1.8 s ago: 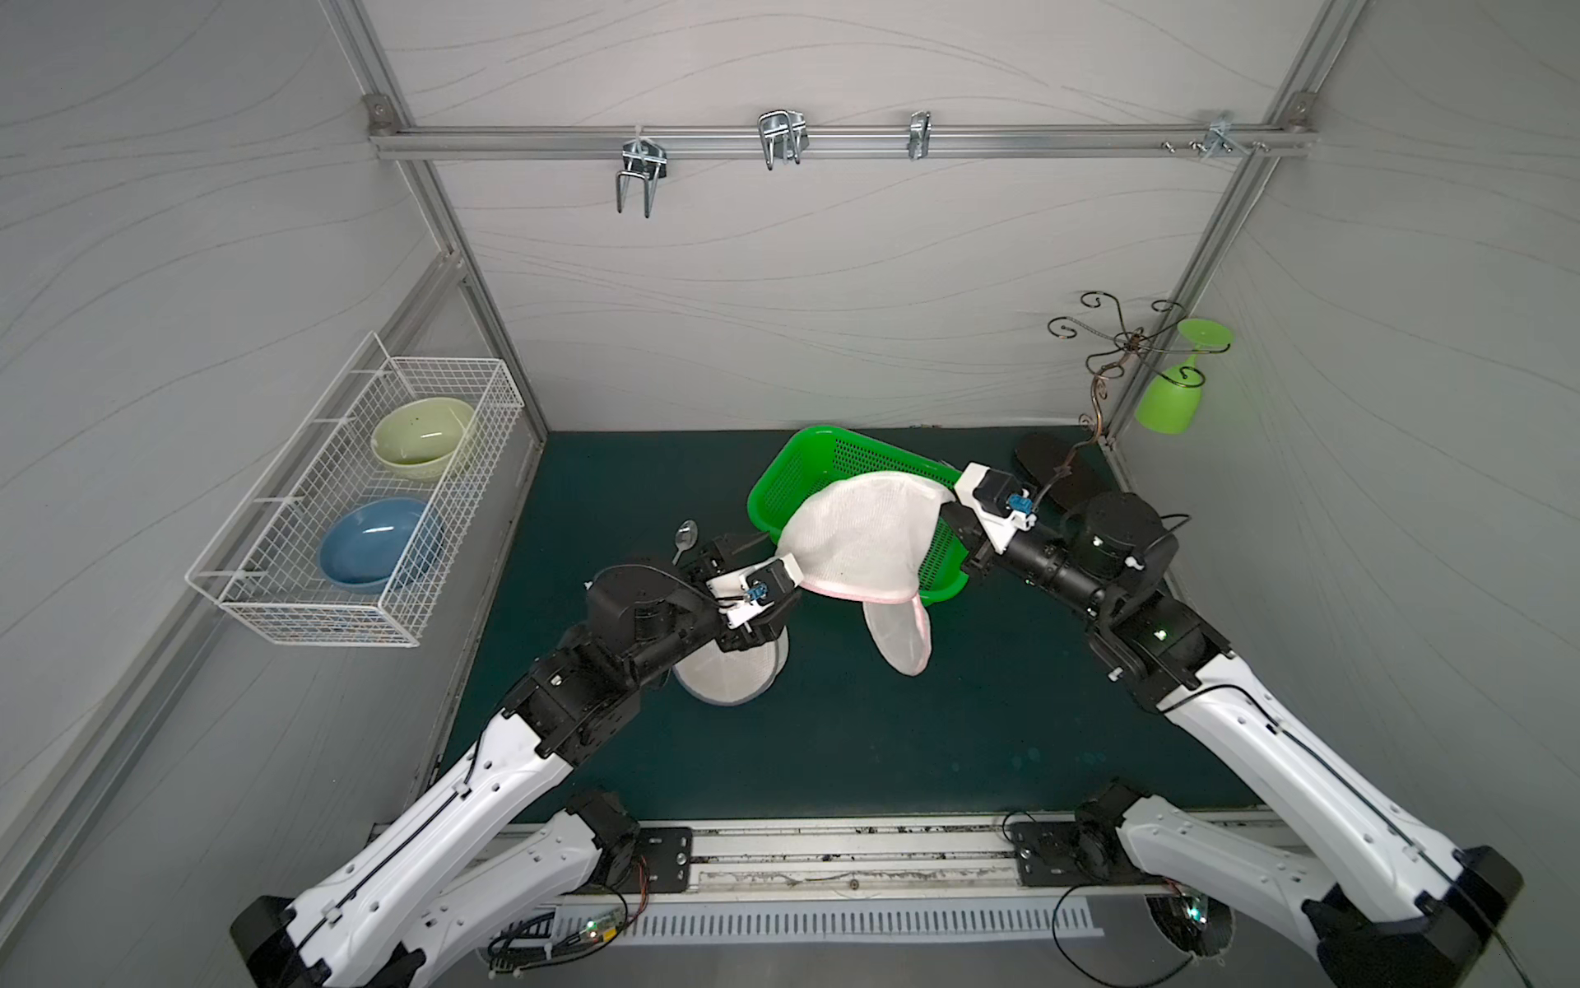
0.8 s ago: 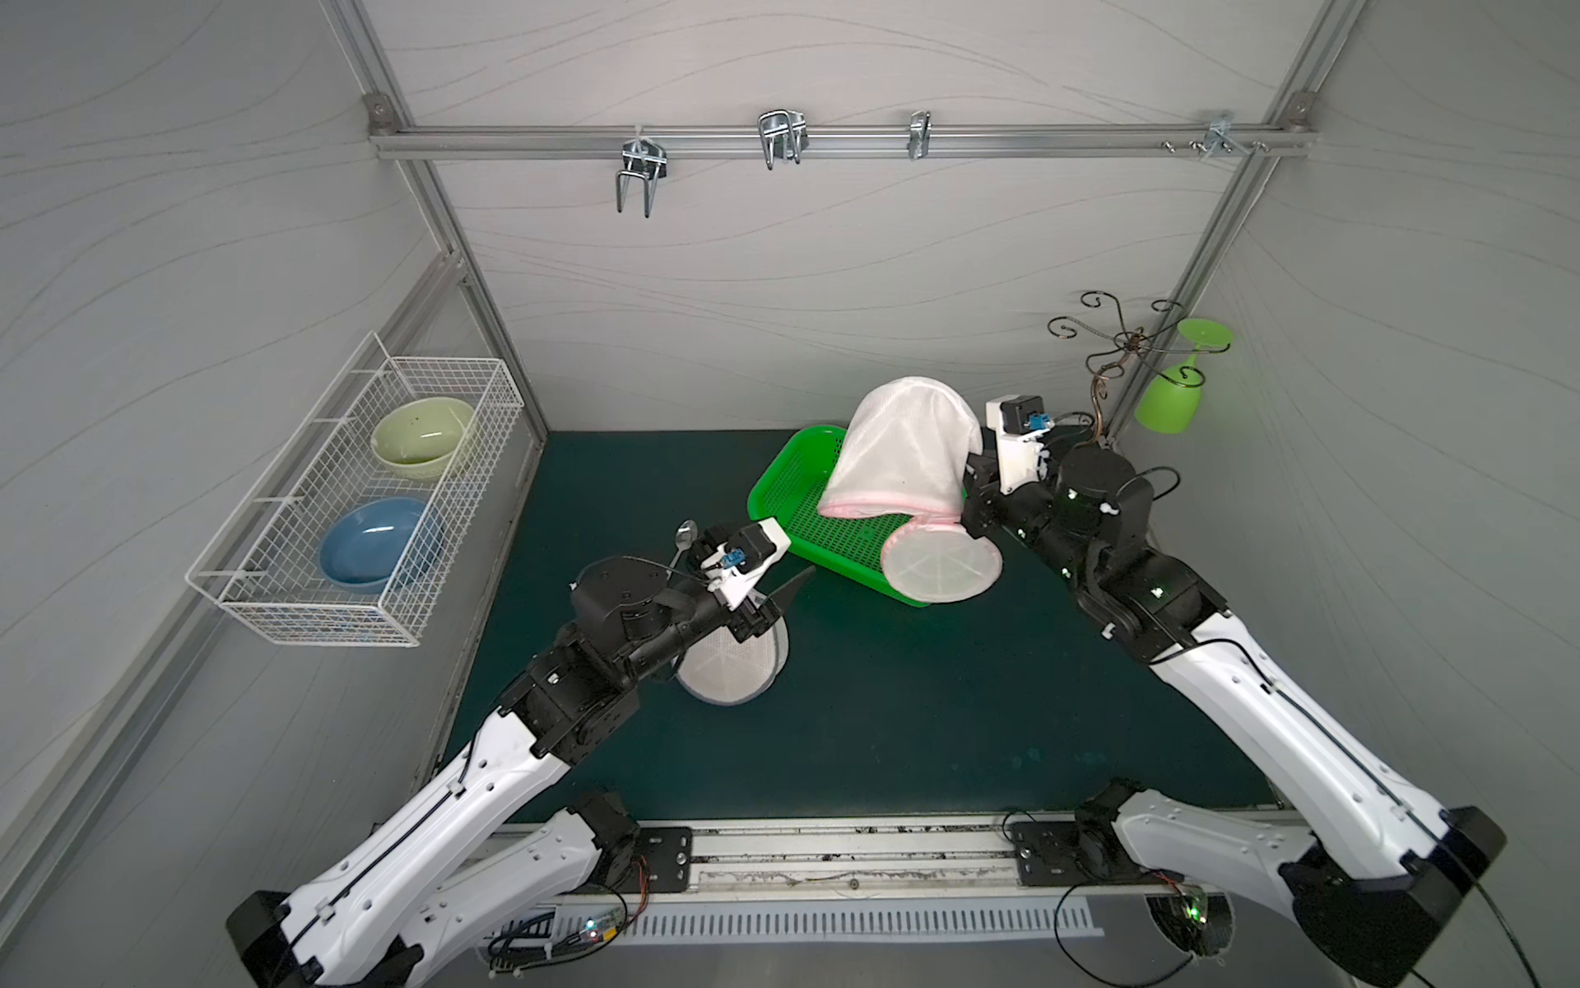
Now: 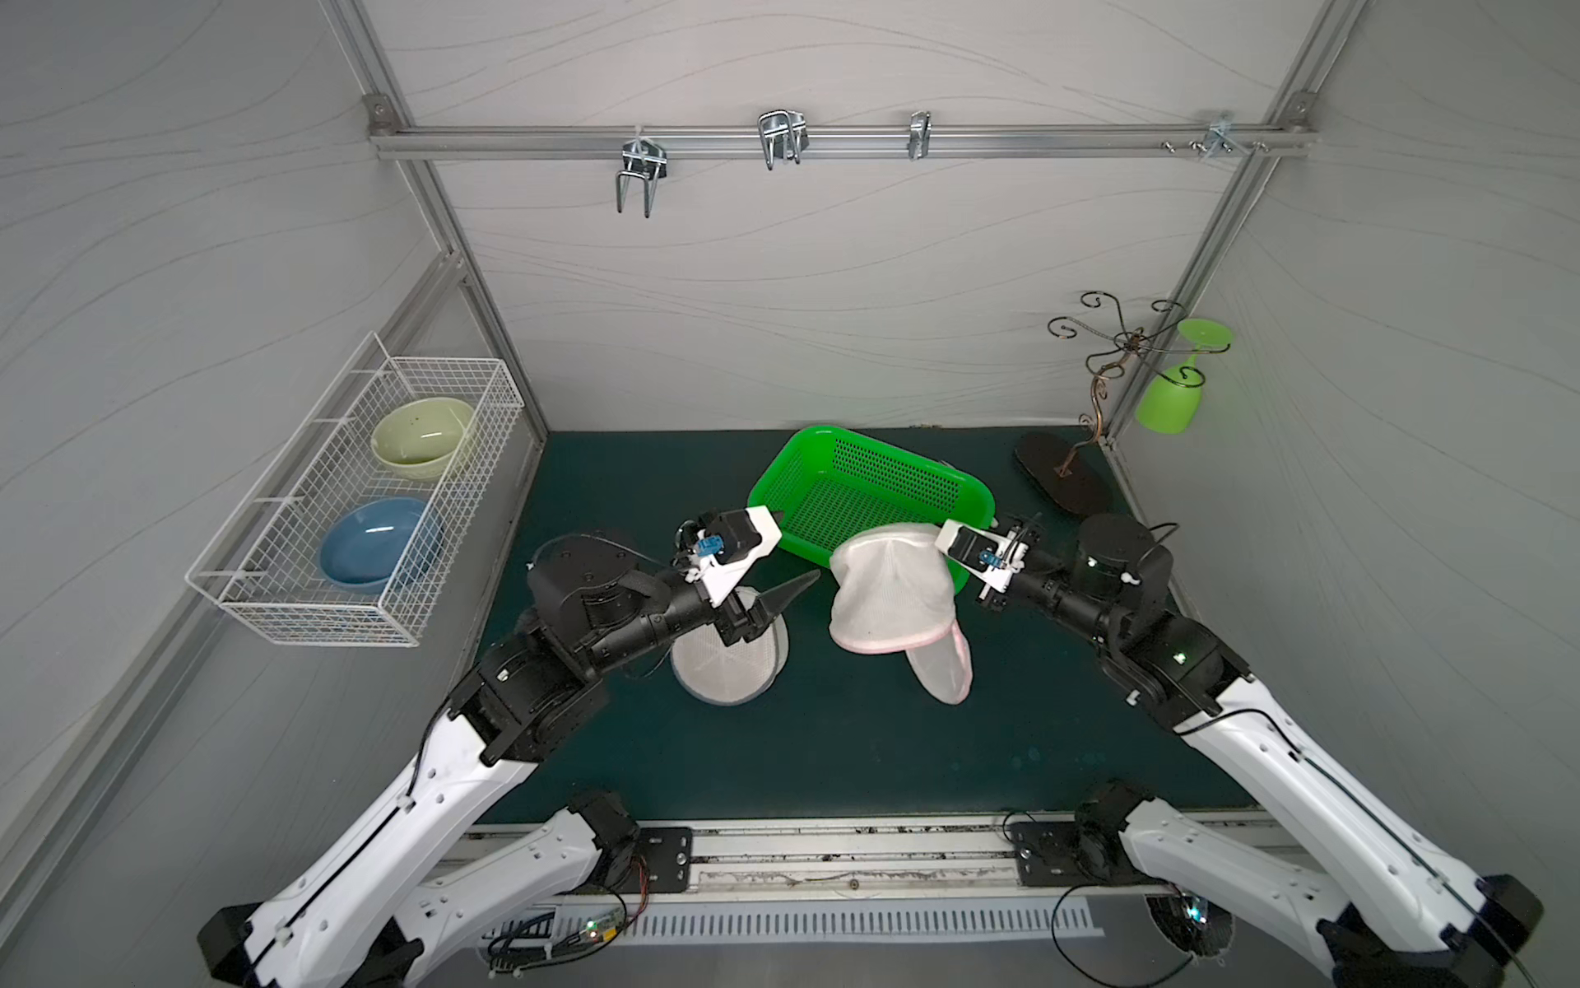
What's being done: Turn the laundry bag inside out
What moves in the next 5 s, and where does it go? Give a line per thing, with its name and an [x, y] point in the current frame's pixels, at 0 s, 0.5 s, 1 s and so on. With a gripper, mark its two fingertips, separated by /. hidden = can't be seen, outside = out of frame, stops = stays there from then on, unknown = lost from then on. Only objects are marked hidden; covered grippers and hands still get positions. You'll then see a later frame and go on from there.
white mesh laundry bag with pink trim: [899, 603] [866, 645] [852, 615] [846, 597] [842, 583] [845, 585] [853, 594] [870, 590] [888, 603] [883, 632] [872, 633]
robot's left gripper: [789, 517]/[820, 572] [837, 554]/[850, 613] [834, 549]/[834, 550] [800, 498]/[800, 499] [814, 500]/[814, 500] [822, 503]/[822, 504] [826, 505]/[826, 506] [805, 475]/[821, 499] [706, 533]/[748, 537] [821, 560]/[840, 618] [859, 604]/[866, 640]
robot's right gripper: [935, 529]/[937, 526] [901, 569]/[902, 565] [890, 579]/[898, 549] [939, 564]/[957, 524] [932, 609]/[930, 578] [924, 627]/[922, 592] [901, 620]/[901, 600] [912, 598]/[912, 597] [927, 575]/[927, 574] [902, 586]/[903, 585] [885, 594]/[886, 592]

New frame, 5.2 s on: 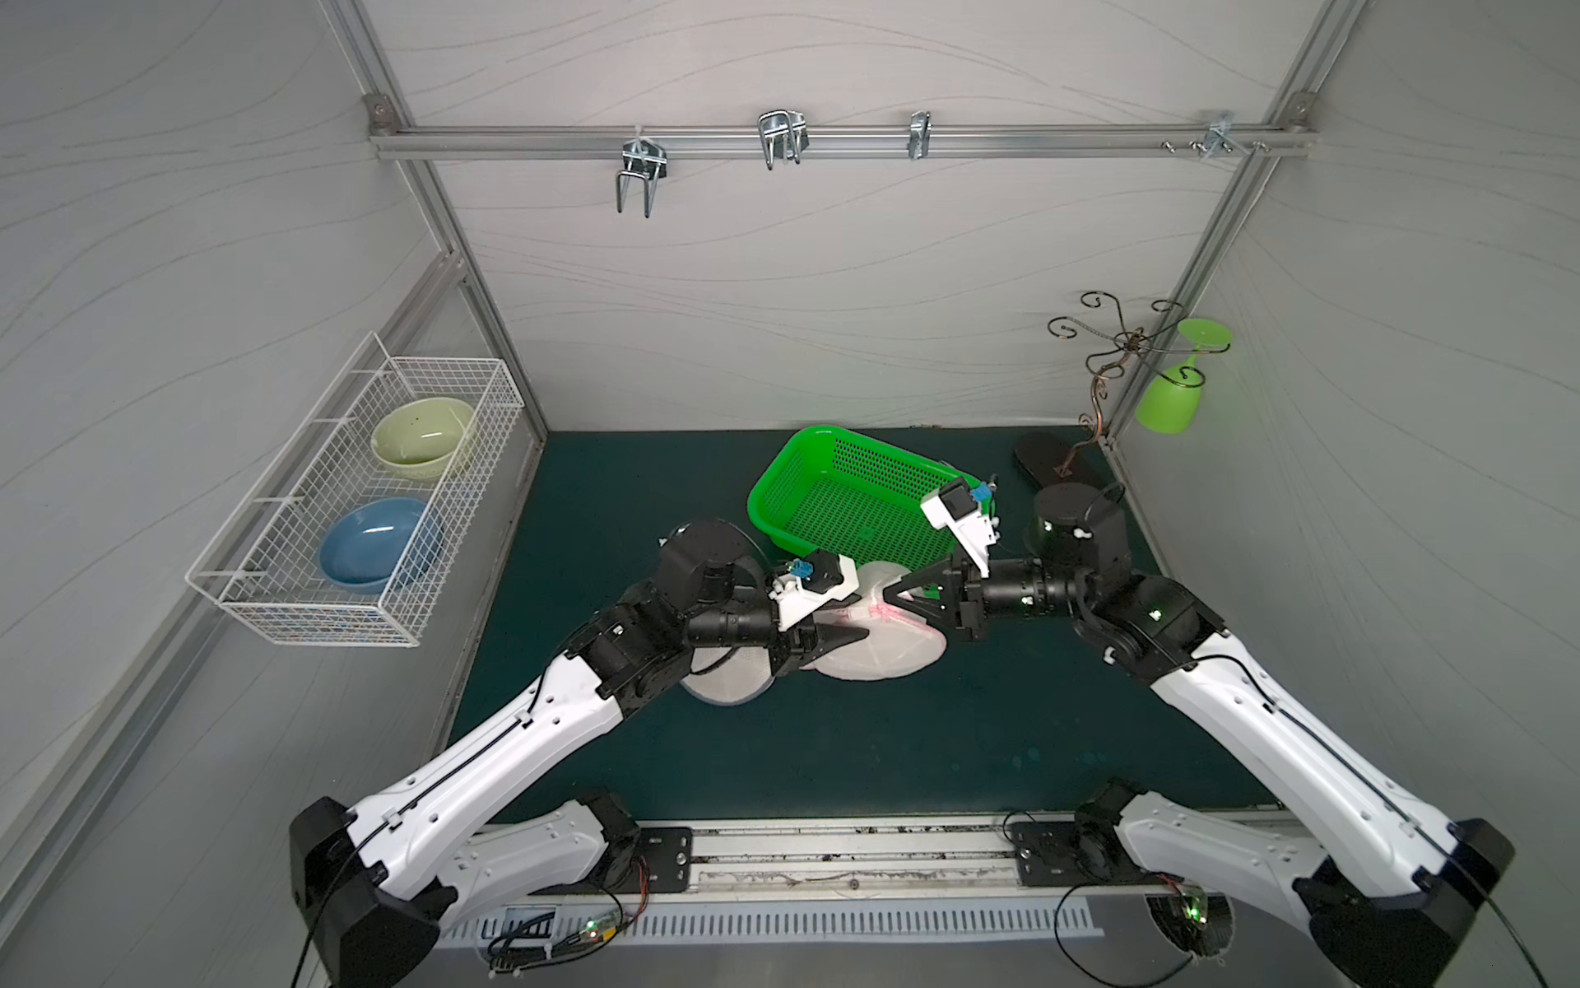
robot's right gripper: [884, 595]/[885, 594] [883, 599]/[883, 598] [886, 613]/[892, 596] [902, 639]/[910, 612] [907, 618]/[913, 594] [891, 607]/[895, 594] [889, 599]/[889, 597] [888, 600]/[889, 598] [913, 599]/[914, 597] [919, 599]/[940, 575] [926, 590]/[951, 573]

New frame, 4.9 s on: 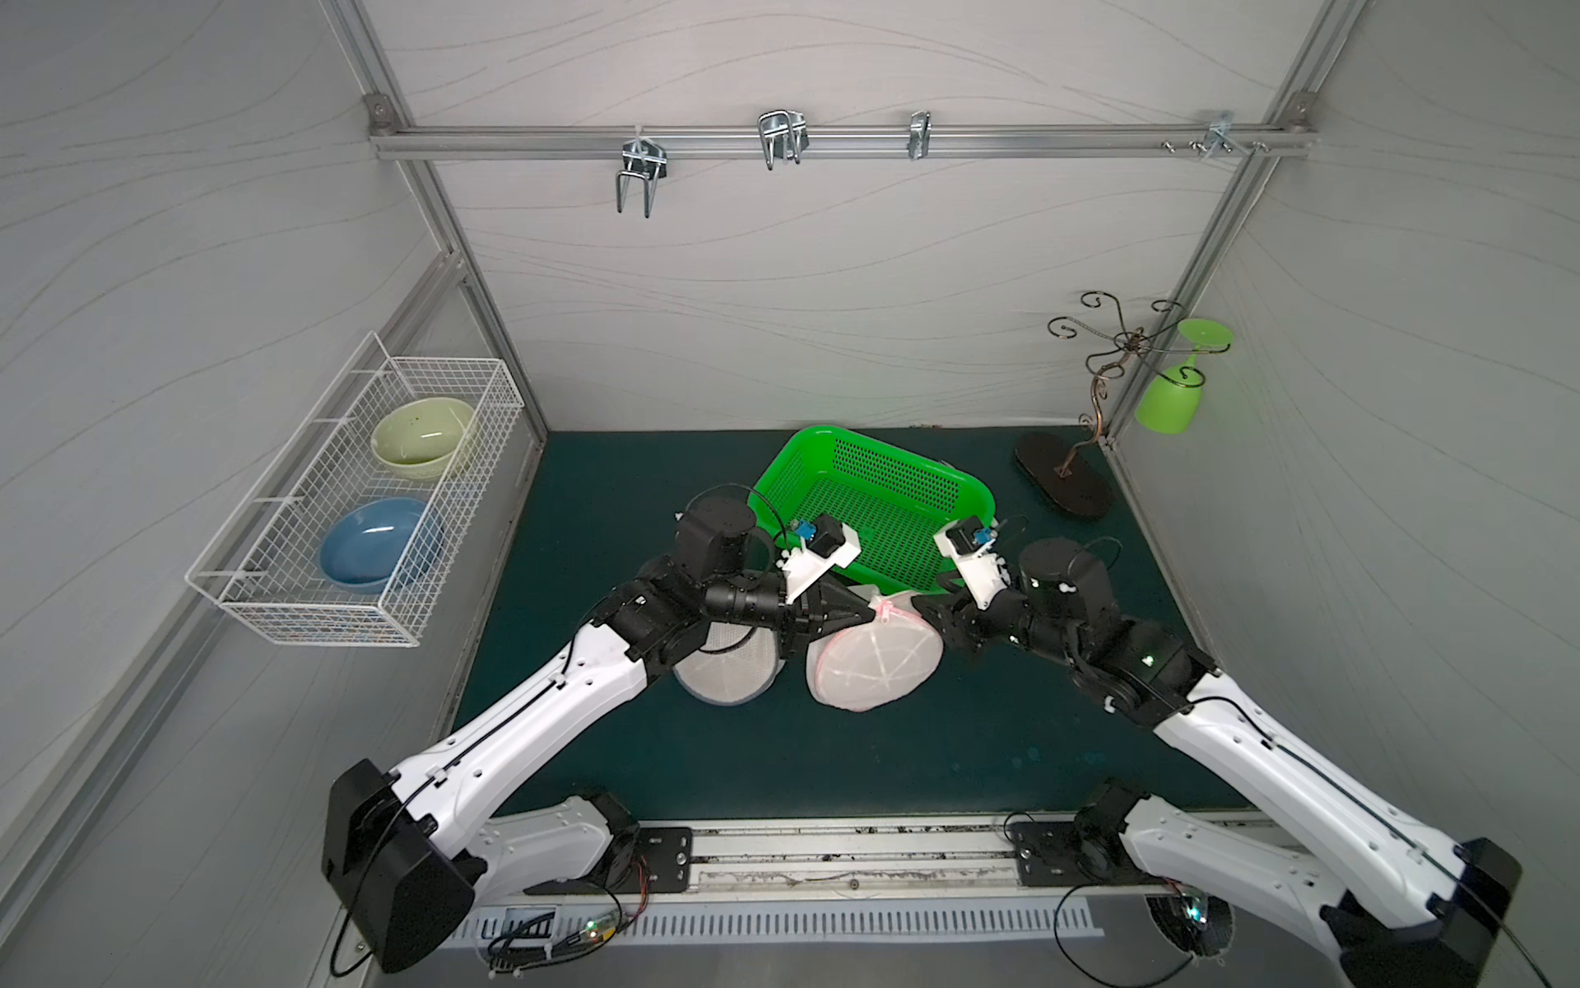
white mesh laundry bag with pink trim: [872, 650] [854, 617] [847, 613] [845, 616] [847, 620] [846, 620] [844, 619] [842, 618] [852, 617] [859, 605] [899, 597]
robot's left gripper: [874, 614]/[874, 615] [850, 582]/[851, 584] [848, 577]/[849, 579] [854, 580]/[854, 581] [859, 582]/[860, 584] [857, 579]/[857, 580] [856, 578]/[857, 580] [855, 580]/[856, 581] [837, 579]/[838, 580] [821, 571]/[823, 573] [813, 573]/[819, 581]
robot's right gripper: [915, 599]/[938, 578] [935, 598]/[964, 580] [894, 612]/[913, 584] [874, 600]/[888, 556] [862, 578]/[872, 542] [866, 574]/[871, 556] [870, 571]/[874, 559] [872, 567]/[873, 564] [882, 572]/[883, 571] [929, 575]/[930, 575] [936, 564]/[937, 565]

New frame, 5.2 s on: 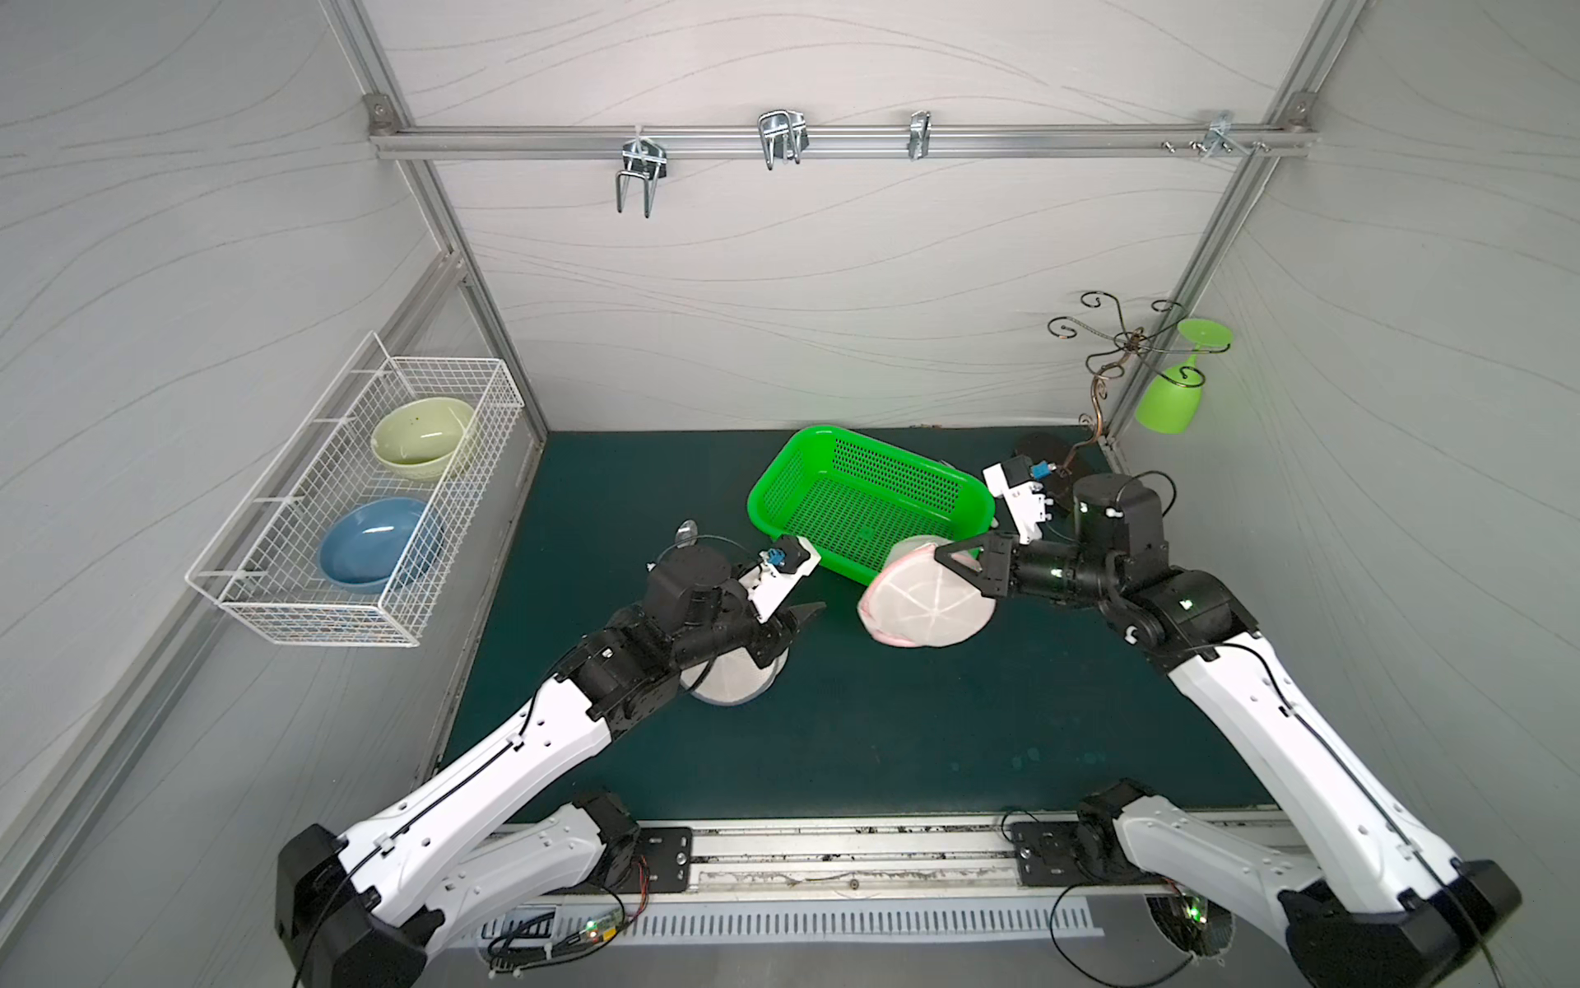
white mesh laundry bag with pink trim: [926, 595] [903, 605] [881, 615] [867, 612] [866, 569] [867, 577] [868, 601] [869, 625] [860, 617] [852, 610] [866, 603]
robot's left gripper: [804, 580]/[823, 606] [848, 580]/[865, 611] [862, 583]/[880, 612] [865, 582]/[883, 607] [868, 585]/[869, 585] [853, 592]/[853, 593] [845, 588]/[861, 616] [862, 582]/[881, 614] [867, 585]/[887, 617] [870, 583]/[889, 611] [874, 588]/[874, 589]
robot's right gripper: [937, 554]/[938, 554] [925, 575]/[926, 575] [891, 574]/[892, 574] [884, 566]/[885, 566] [880, 557]/[881, 556] [938, 535]/[939, 535] [941, 549]/[942, 548] [908, 579]/[909, 578] [894, 581]/[895, 581] [889, 573]/[891, 572] [896, 568]/[898, 568]

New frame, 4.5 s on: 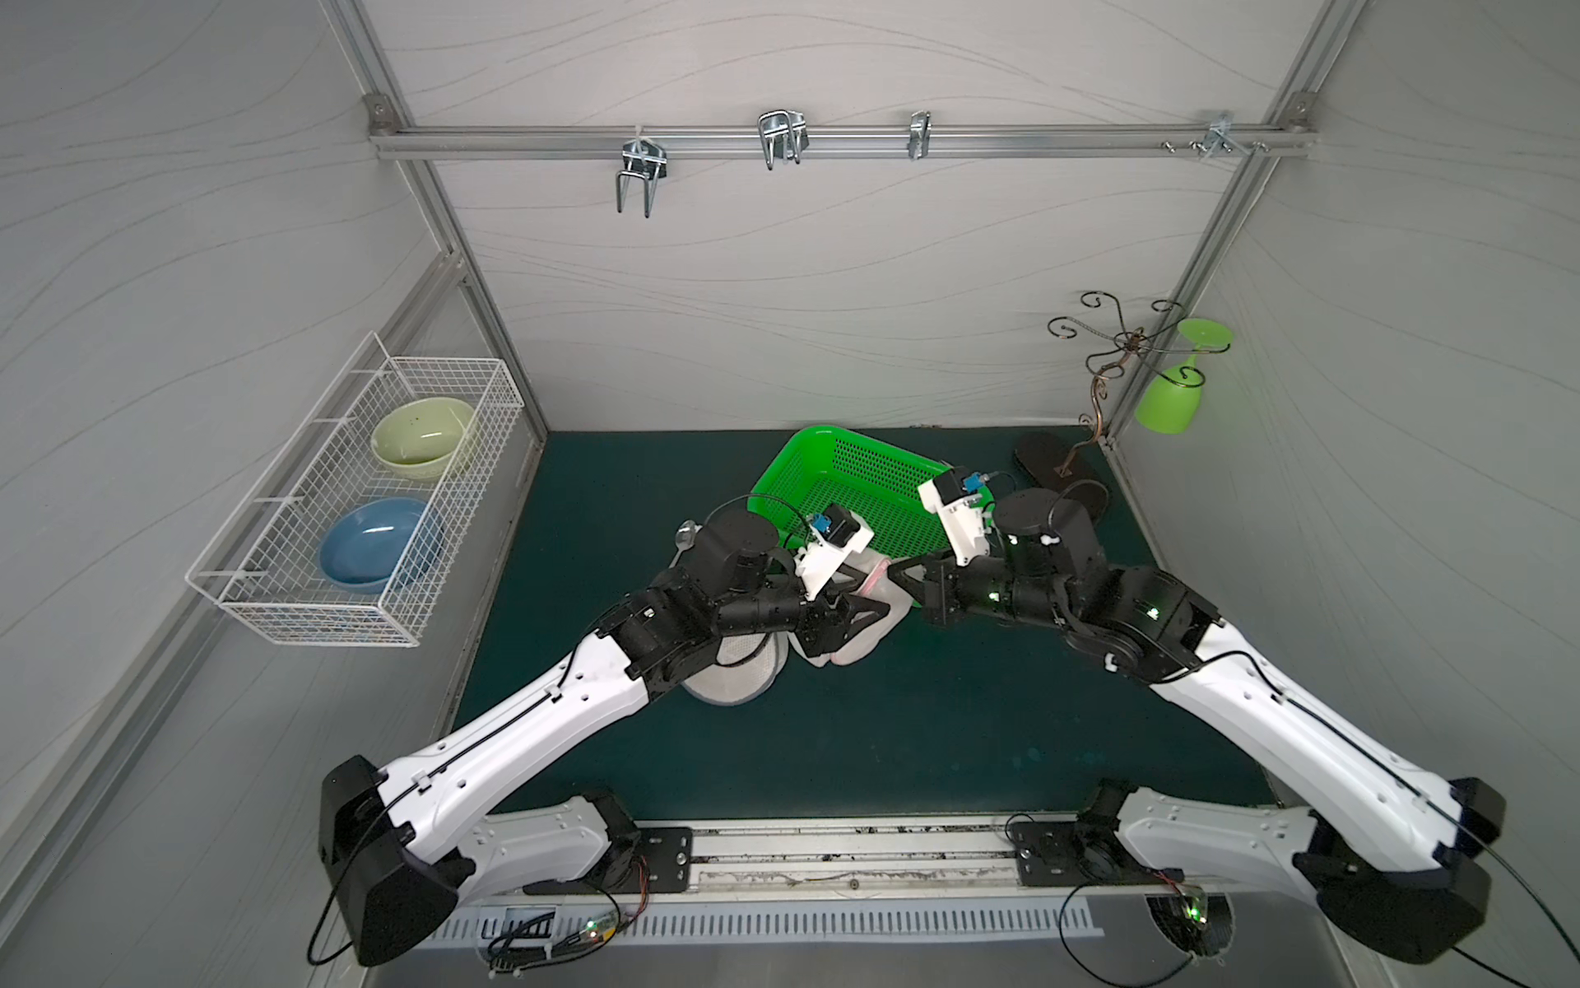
white mesh laundry bag with pink trim: [852, 610] [866, 603] [880, 595] [894, 588] [922, 595] [907, 621] [883, 622] [880, 616] [881, 619] [879, 650] [866, 676]
robot's left gripper: [870, 583]/[889, 611] [874, 588]/[874, 589] [863, 575]/[864, 576] [853, 573]/[877, 603] [839, 578]/[867, 614] [892, 578]/[909, 609] [899, 600]/[900, 601] [893, 606]/[893, 607] [897, 607]/[897, 608] [884, 624]/[884, 625] [893, 634]/[894, 634]
robot's right gripper: [889, 573]/[891, 572] [896, 568]/[898, 568] [968, 547]/[969, 547] [942, 561]/[943, 561] [948, 559]/[950, 559] [918, 587]/[919, 586] [922, 580]/[923, 580] [949, 570]/[950, 570] [942, 572]/[958, 571] [957, 591]/[990, 592] [954, 582]/[986, 586]

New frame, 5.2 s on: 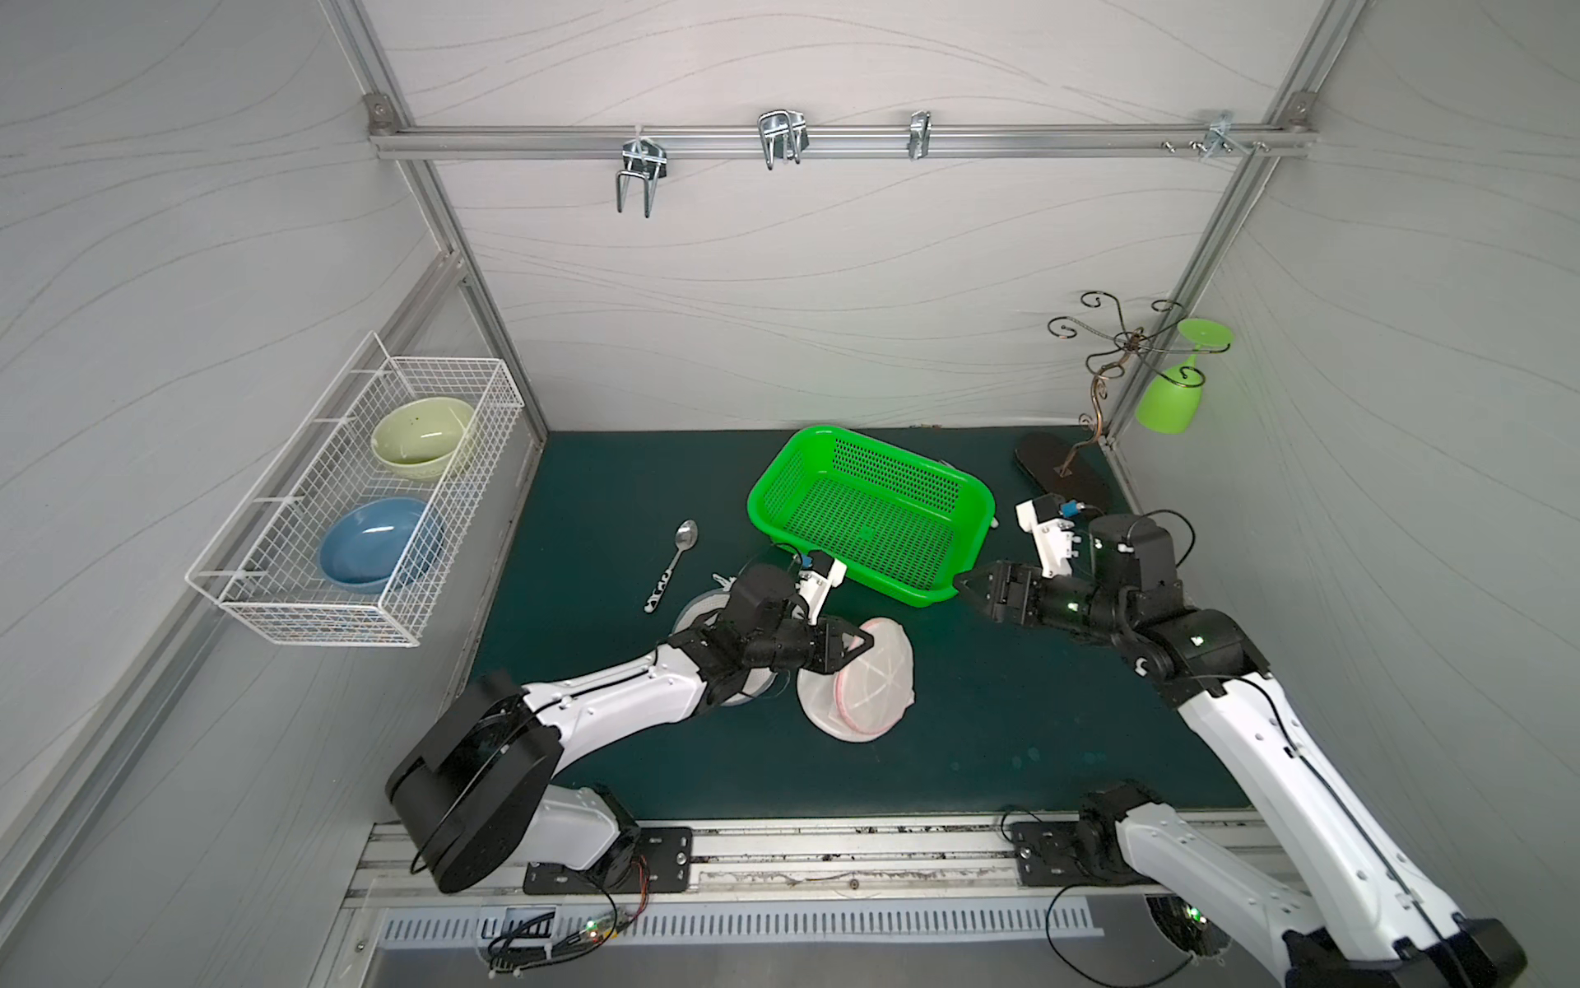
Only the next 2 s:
robot's left gripper: [870, 641]/[873, 642] [800, 612]/[855, 630] [602, 565]/[672, 560] [569, 604]/[632, 591] [597, 581]/[657, 573]
robot's right gripper: [956, 580]/[989, 584] [972, 568]/[1010, 574] [1031, 582]/[1085, 596] [1024, 573]/[1078, 583] [1015, 556]/[1072, 563]

